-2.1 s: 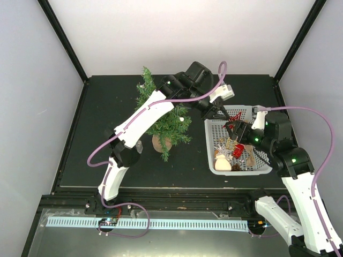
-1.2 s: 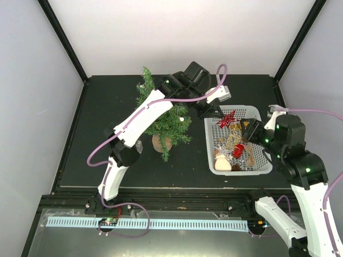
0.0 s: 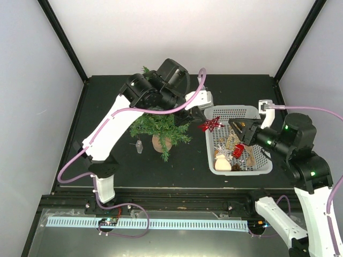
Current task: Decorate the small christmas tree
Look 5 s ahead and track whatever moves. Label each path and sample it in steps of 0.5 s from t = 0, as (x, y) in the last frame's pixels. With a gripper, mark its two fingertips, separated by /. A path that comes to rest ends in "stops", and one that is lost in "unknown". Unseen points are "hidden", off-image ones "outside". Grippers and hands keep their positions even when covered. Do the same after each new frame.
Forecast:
red star tree topper: (211, 124) (206, 126) (201, 129) (197, 131) hidden hidden hidden (191, 138) (193, 138) (196, 139) (203, 143)
robot's left gripper: (205, 121)/(205, 121) (192, 126)/(192, 126) (189, 127)/(189, 127) (191, 132)/(191, 132) (194, 134)/(194, 134) (194, 134)/(194, 134) (195, 138)/(195, 138) (194, 141)/(194, 141) (196, 139)/(196, 139) (199, 141)/(199, 141) (200, 149)/(200, 149)
robot's right gripper: (229, 120)/(234, 120) (215, 125)/(223, 126) (210, 122)/(212, 127) (208, 120)/(209, 127) (207, 126)/(209, 133) (207, 128)/(208, 132) (206, 127)/(206, 127) stops

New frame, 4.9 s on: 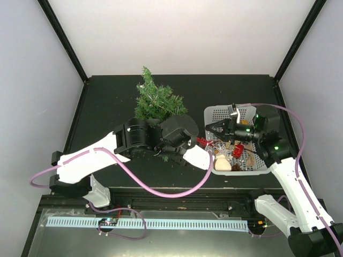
red star tree topper: (204, 142) (197, 148) (174, 120) (150, 93) (136, 84) (130, 85) (125, 86) (126, 89) (125, 90) stops
silver berry sprig: hidden hidden hidden (203, 127) (197, 123) (189, 122) (181, 121) (183, 117) (181, 104) (168, 94) (162, 99)
robot's left gripper: (200, 147)/(200, 147) (201, 151)/(201, 151) (182, 119)/(182, 119) (150, 93)/(150, 93) (121, 87)/(121, 87) (116, 88)/(116, 88) (116, 88)/(116, 88) (117, 92)/(117, 92) (116, 94)/(116, 94) stops
robot's right gripper: (206, 127)/(206, 127) (207, 128)/(207, 128) (213, 133)/(213, 133) (205, 126)/(205, 126) (194, 104)/(194, 104) (183, 105)/(183, 105) (180, 113)/(180, 113) (184, 109)/(185, 109) (183, 95)/(183, 95) (166, 83)/(166, 83) (160, 90)/(161, 90)

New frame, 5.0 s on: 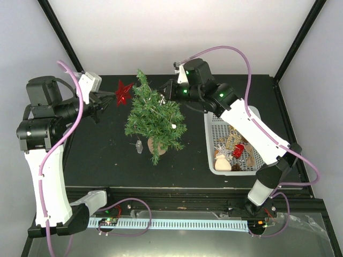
red star tree topper: (123, 92) (124, 94) (123, 95) (123, 95) (128, 101) (136, 110) (139, 115) (139, 118) (139, 119) (139, 119) (139, 100)
robot's left gripper: (114, 96)/(114, 96) (115, 97)/(115, 97) (115, 99)/(115, 99) (114, 98)/(114, 98) (117, 102)/(117, 102) (124, 111)/(124, 111) (127, 116)/(127, 116) (128, 119)/(128, 119) (128, 118)/(128, 118) (128, 118)/(128, 119) (126, 109)/(129, 123)
robot's right gripper: (160, 90)/(161, 90) (159, 96)/(160, 96) (154, 97)/(165, 97) (156, 90)/(172, 90) (175, 88)/(185, 84) (162, 111)/(167, 100) (154, 118)/(157, 108) (147, 116)/(149, 109) (141, 118)/(143, 113) (143, 115)/(143, 115) (141, 92)/(141, 92)

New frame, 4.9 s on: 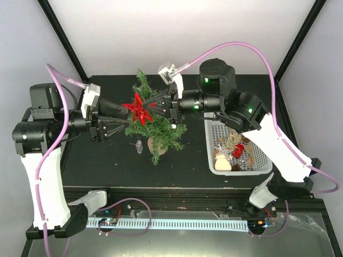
red star tree topper: (139, 109) (138, 74) (140, 58) (140, 54) (143, 53) (145, 52) (146, 53) (146, 54) (148, 54) stops
robot's left gripper: (127, 110)/(129, 123) (124, 111)/(129, 125) (120, 110)/(129, 123) (121, 90)/(131, 103) (139, 79)/(144, 87) (146, 76)/(150, 83) (146, 76)/(150, 82) (147, 75)/(151, 81) (145, 75)/(151, 84) (144, 79)/(148, 85) (147, 79)/(149, 82)
robot's right gripper: (143, 105)/(143, 105) (143, 70)/(143, 70) (146, 55)/(146, 55) (146, 52)/(146, 52) (148, 49)/(148, 49) (151, 49)/(151, 49) (152, 49)/(152, 49) (151, 52)/(151, 52) (153, 52)/(153, 52) stops

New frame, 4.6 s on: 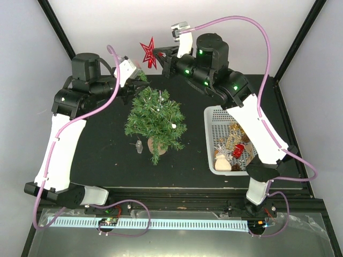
red star tree topper: (150, 53) (149, 53) (148, 53) (148, 52) (148, 54) (148, 56) (147, 58) (147, 59) (147, 60) (146, 61) (143, 61)
robot's right gripper: (155, 51)/(155, 51) (156, 53)/(156, 53) (157, 49)/(157, 49) (153, 51)/(153, 51) (151, 51)/(151, 51) (151, 53)/(151, 53) (152, 56)/(152, 56) (151, 58)/(151, 58) (152, 60)/(152, 60) (151, 61)/(151, 61) (150, 65)/(152, 64)

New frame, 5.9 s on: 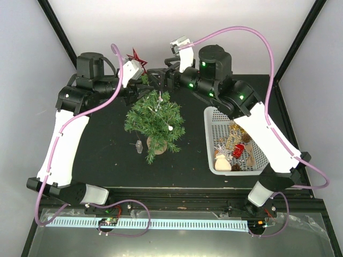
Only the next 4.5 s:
robot's left gripper: (148, 81)/(153, 89) (137, 82)/(146, 96) (114, 95)/(126, 109) (109, 114)/(122, 123) (110, 113)/(122, 120) (110, 112)/(122, 118) stops
robot's right gripper: (148, 72)/(165, 62) (170, 84)/(187, 75) (192, 102)/(209, 101) (224, 132)/(236, 140) (231, 145)/(242, 154) (232, 151)/(241, 158) (234, 151)/(240, 156) (238, 147)/(243, 151) (231, 139)/(244, 145) (232, 144)/(244, 150)

